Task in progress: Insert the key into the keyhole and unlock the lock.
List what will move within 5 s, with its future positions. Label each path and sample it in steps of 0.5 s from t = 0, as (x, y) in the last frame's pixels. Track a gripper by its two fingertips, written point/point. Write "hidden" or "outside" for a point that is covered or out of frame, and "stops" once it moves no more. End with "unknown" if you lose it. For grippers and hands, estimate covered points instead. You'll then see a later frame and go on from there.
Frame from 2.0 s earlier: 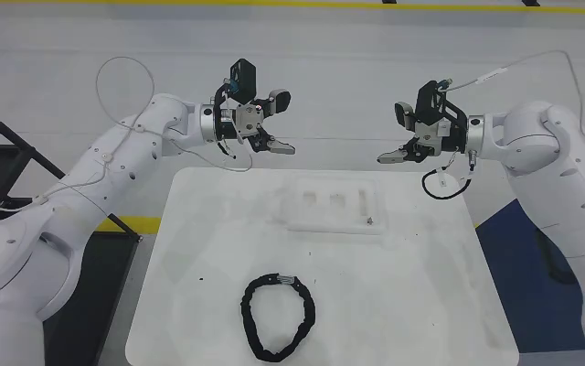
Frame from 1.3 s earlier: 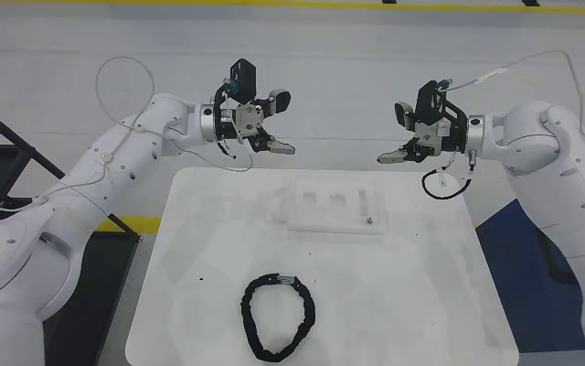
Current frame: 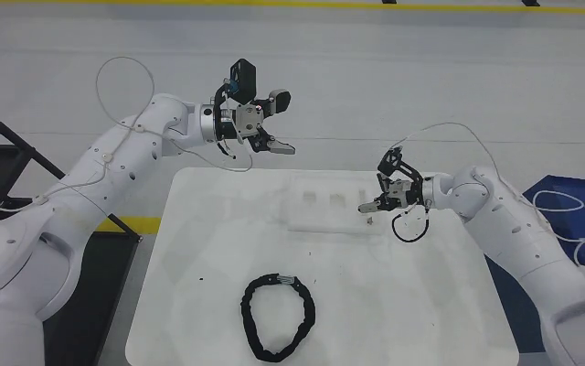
robot's right gripper: (359, 212)/(374, 182) (348, 220)/(375, 198) (352, 217)/(388, 209) (350, 210)/(385, 206) (348, 214)/(384, 208) (343, 223)/(382, 218) (357, 220)/(375, 219) (360, 221)/(370, 220) (362, 222)/(369, 221) (368, 218)/(368, 218) (358, 213)/(358, 213)

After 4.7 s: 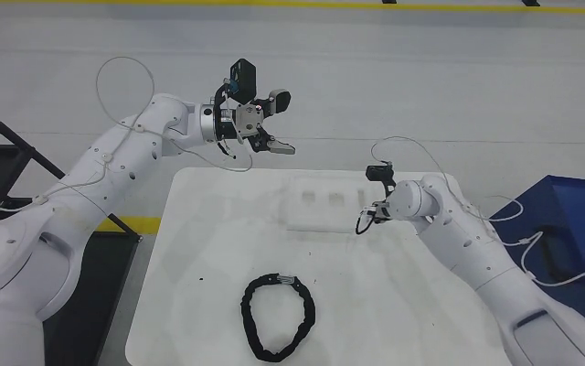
robot's left gripper: (290, 94)/(296, 151) (290, 94)/(296, 151) (290, 94)/(296, 151) (290, 94)/(296, 151) (279, 113)/(289, 163) (282, 176)/(283, 227) (290, 225)/(281, 279) (291, 232)/(281, 286) (286, 236)/(280, 288) (283, 252)/(273, 304) (287, 255)/(278, 302)
robot's right gripper: (369, 214)/(369, 214) (348, 218)/(348, 219) (351, 216)/(351, 216) (368, 213)/(368, 213) stops

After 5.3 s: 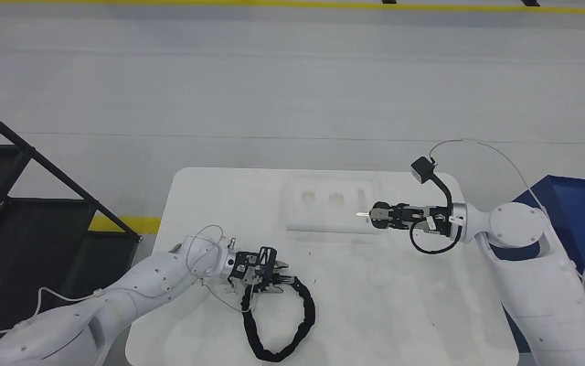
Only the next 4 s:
small metal key: (367, 215) (367, 215) (367, 219) (366, 238) (366, 243) (365, 245) (361, 256) (359, 253) (352, 259)
black chain lock: (278, 316) (281, 314) (287, 306) (303, 274) (314, 259) (314, 265) stops
robot's left gripper: (289, 264)/(284, 293) (291, 276)/(291, 278) (301, 265)/(301, 267) (318, 242)/(318, 245) (325, 238)/(325, 240) (327, 245)/(327, 247) (331, 250)/(331, 252) stops
robot's right gripper: (368, 213)/(368, 213) (368, 213)/(368, 213) (366, 215)/(366, 215) (365, 240)/(365, 240) (366, 242)/(367, 242) (365, 242)/(365, 242) (359, 254)/(359, 254) (357, 250)/(358, 250) (350, 257)/(351, 257)

